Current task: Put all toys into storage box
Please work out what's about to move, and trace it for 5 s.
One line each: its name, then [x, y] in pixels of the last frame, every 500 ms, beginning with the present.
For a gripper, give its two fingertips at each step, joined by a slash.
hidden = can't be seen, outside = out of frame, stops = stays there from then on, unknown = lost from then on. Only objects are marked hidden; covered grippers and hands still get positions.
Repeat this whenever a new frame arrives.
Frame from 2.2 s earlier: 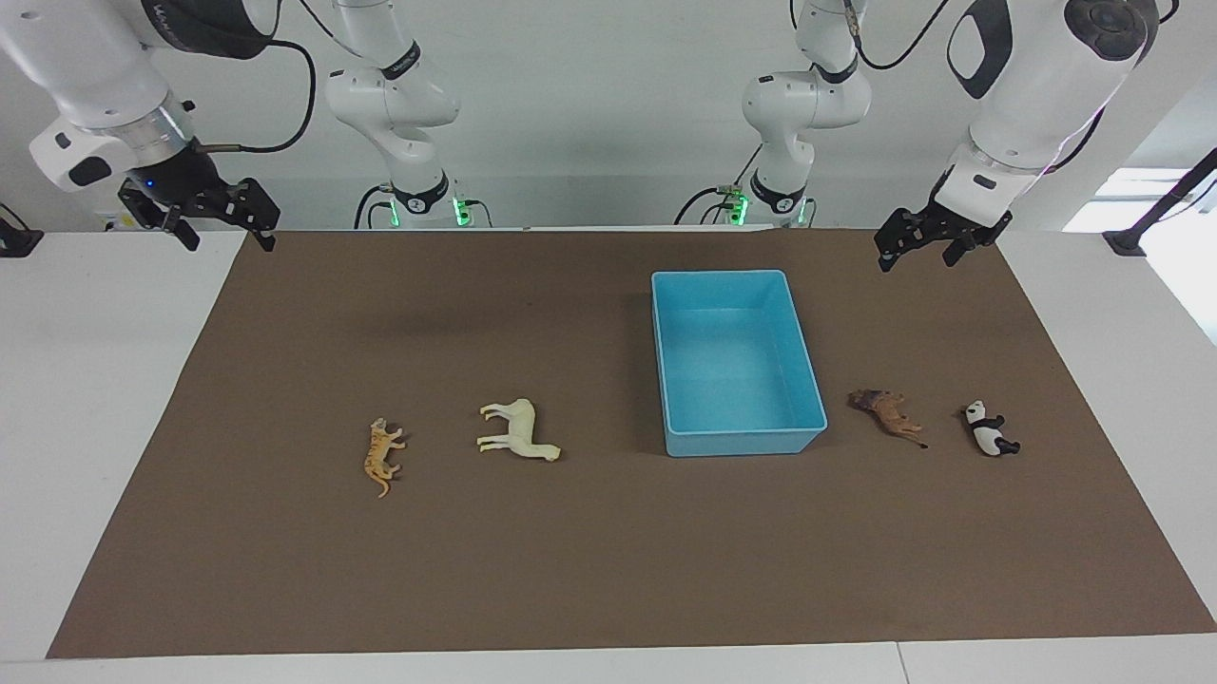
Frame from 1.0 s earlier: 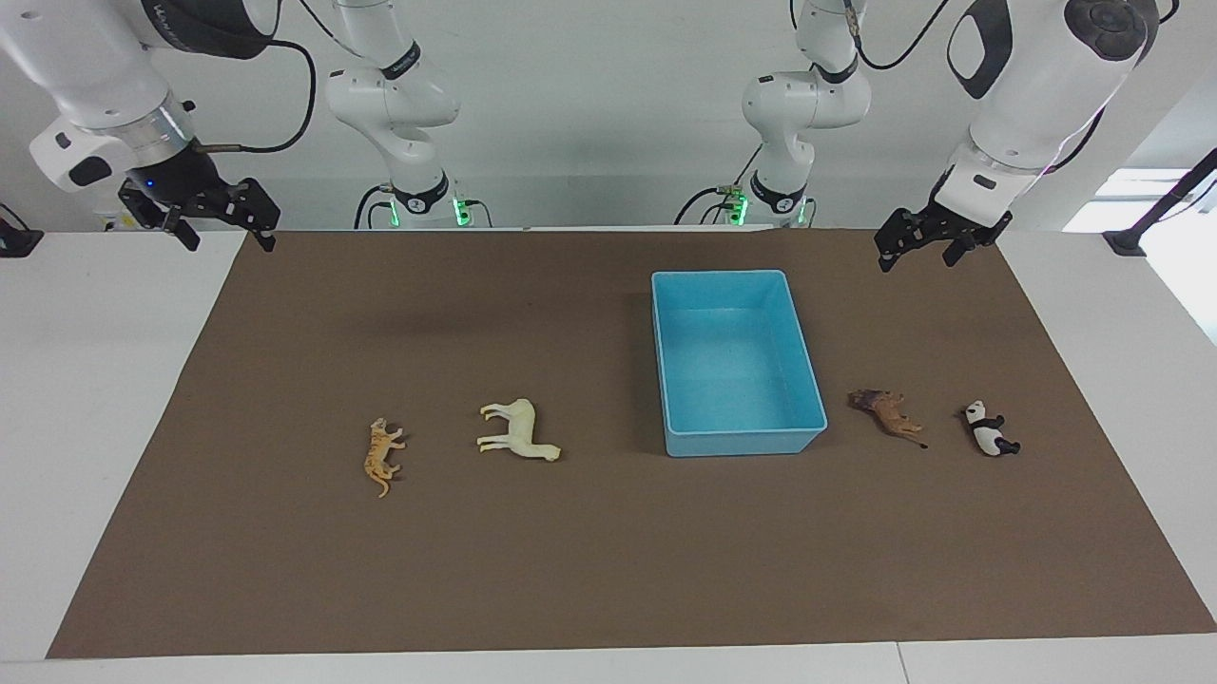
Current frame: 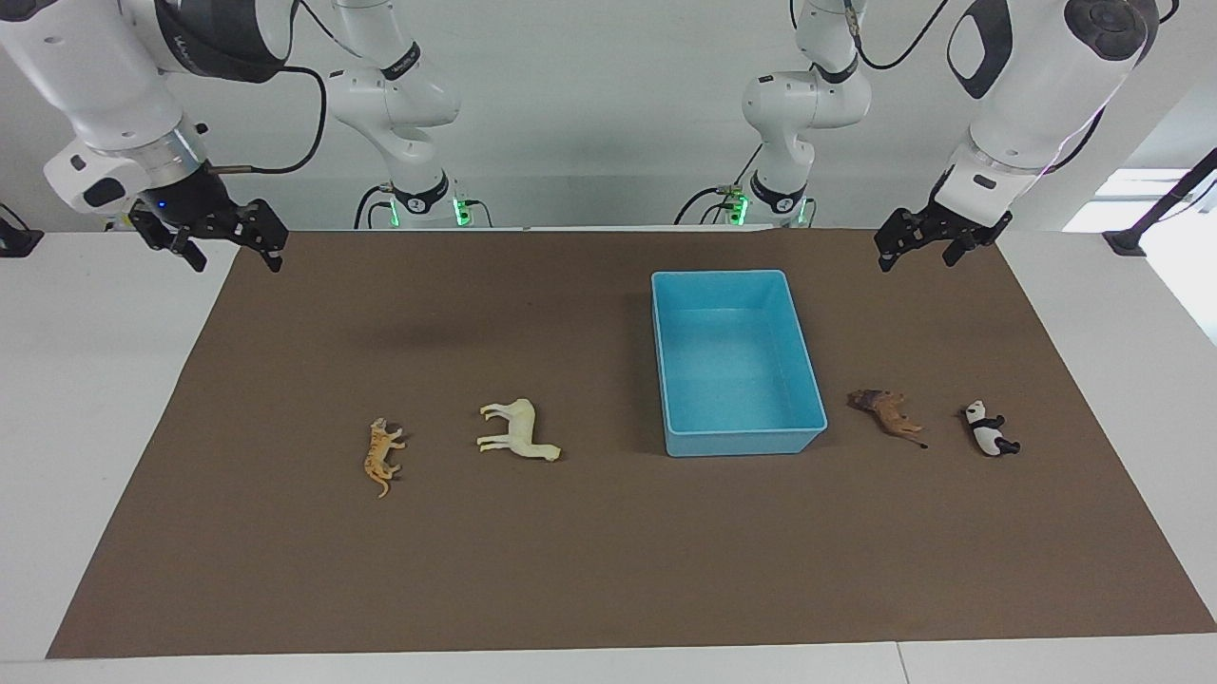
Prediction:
brown toy lion: [886, 412] [886, 412] [886, 412] [886, 412] [886, 412] [886, 412] [886, 412] [887, 414] [895, 413] [836, 382] [755, 353]
robot's left gripper: [887, 266]/[947, 259] [887, 266]/[947, 259] [904, 268]/[962, 260] [926, 317]/[982, 304] [926, 399]/[974, 383] [896, 414]/[938, 396] [871, 419]/[913, 403] [868, 416]/[900, 405] [885, 413]/[903, 406] [812, 368]/[831, 358] [744, 357]/[785, 336]
robot's right gripper: [206, 268]/[276, 268] [260, 342]/[327, 344] [274, 384]/[339, 386] [311, 414]/[373, 415] [346, 449]/[404, 448] [355, 450]/[411, 449] [347, 452]/[402, 452] [349, 453]/[404, 453] [355, 455]/[400, 454] [366, 457]/[385, 457] [361, 460]/[380, 460]

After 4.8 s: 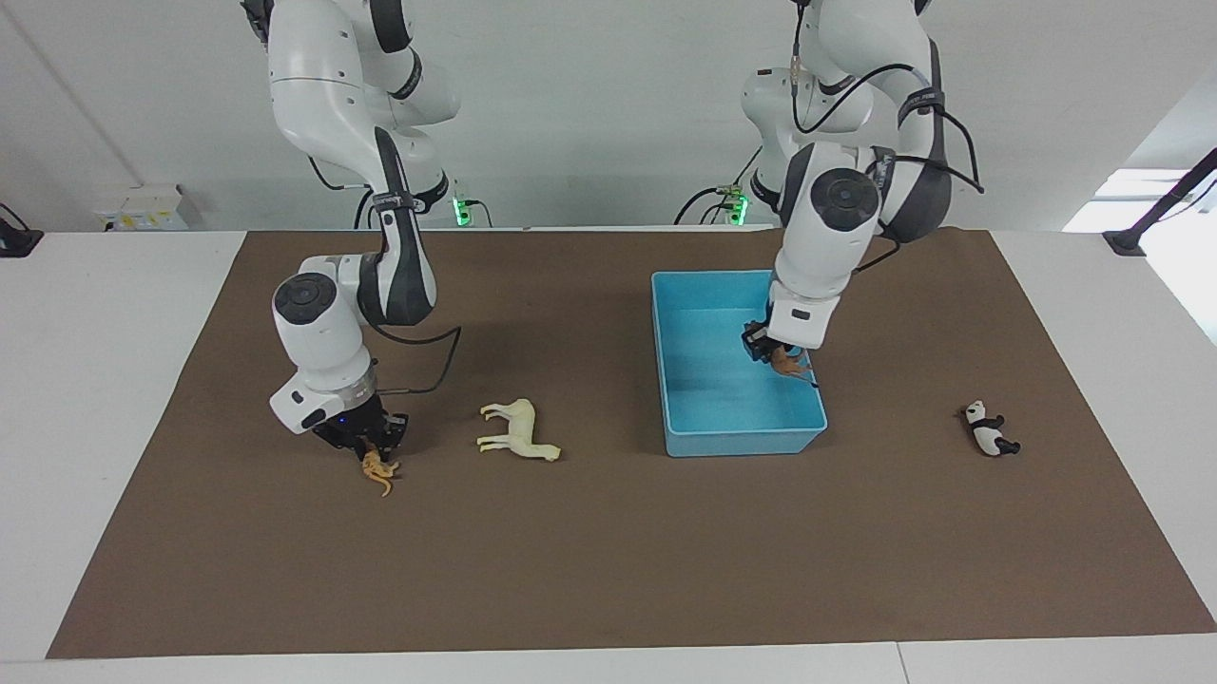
orange toy tiger: [378, 458] [377, 447] [520, 372] [667, 340] [727, 382] [721, 395] stops
brown toy lion: [780, 355] [705, 350] stops
black and white toy panda: [989, 429] [989, 429] [989, 429] [989, 429] [989, 430] [987, 431] [989, 428] [842, 368] [763, 369] [752, 366] [753, 365]
robot's left gripper: [743, 357]/[773, 343] [820, 365]/[868, 345] [973, 398]/[1028, 389] [984, 432]/[1039, 426] [971, 438]/[1023, 432] [970, 439]/[1001, 435] [954, 437]/[976, 432] [818, 376]/[840, 365] [749, 369]/[794, 345] [847, 319]/[901, 298] [859, 270]/[917, 256]
robot's right gripper: [363, 458]/[382, 458] [355, 443]/[376, 443] [538, 364]/[560, 361] [690, 330]/[711, 325] [709, 384]/[734, 381] [659, 375]/[717, 383] [527, 431]/[586, 441] [491, 422]/[545, 430] [484, 421]/[537, 428] [493, 429]/[544, 435] [498, 437]/[539, 441]

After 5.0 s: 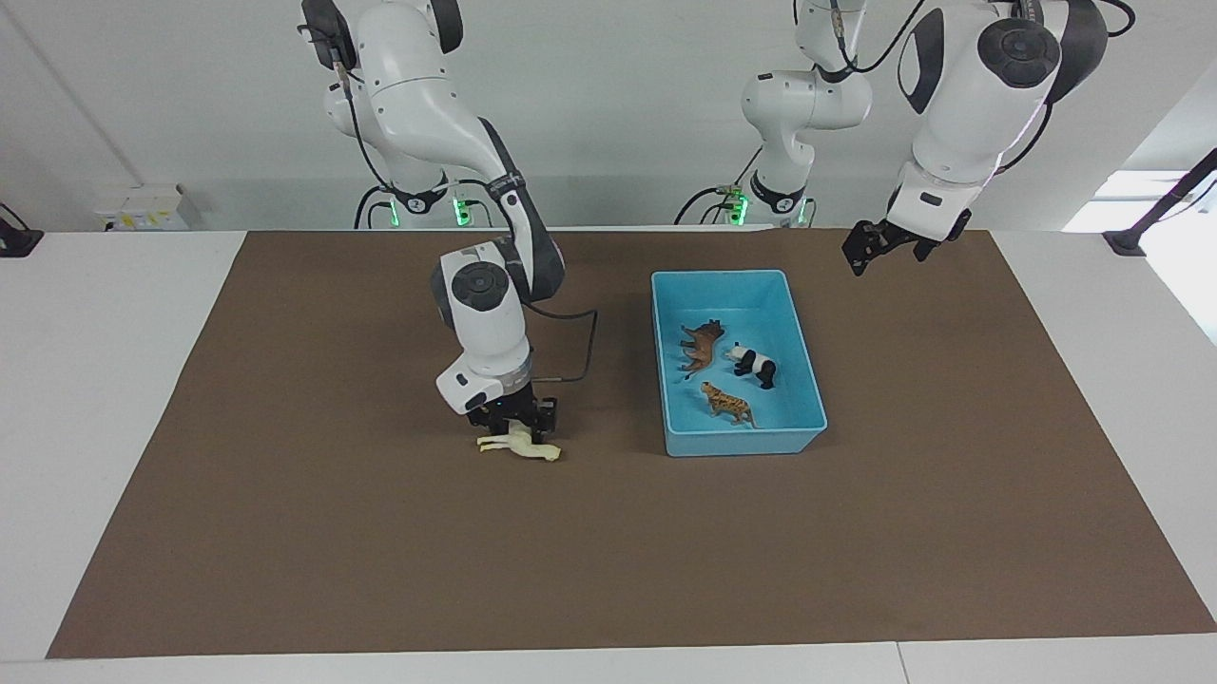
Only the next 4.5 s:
cream toy llama: [517, 439] [521, 433] [610, 381] [724, 358] [727, 381] stops
robot's left gripper: [859, 271]/[916, 258] [864, 287]/[921, 277] [862, 285]/[920, 276] [880, 282]/[942, 279] stops
robot's right gripper: [500, 438]/[537, 441] [510, 435]/[533, 437] [599, 380]/[626, 382] [714, 354]/[740, 351] [700, 343]/[757, 342] [548, 399]/[610, 403] [340, 436]/[408, 433] [259, 337]/[325, 338] [254, 282]/[319, 281] [214, 272]/[283, 273]

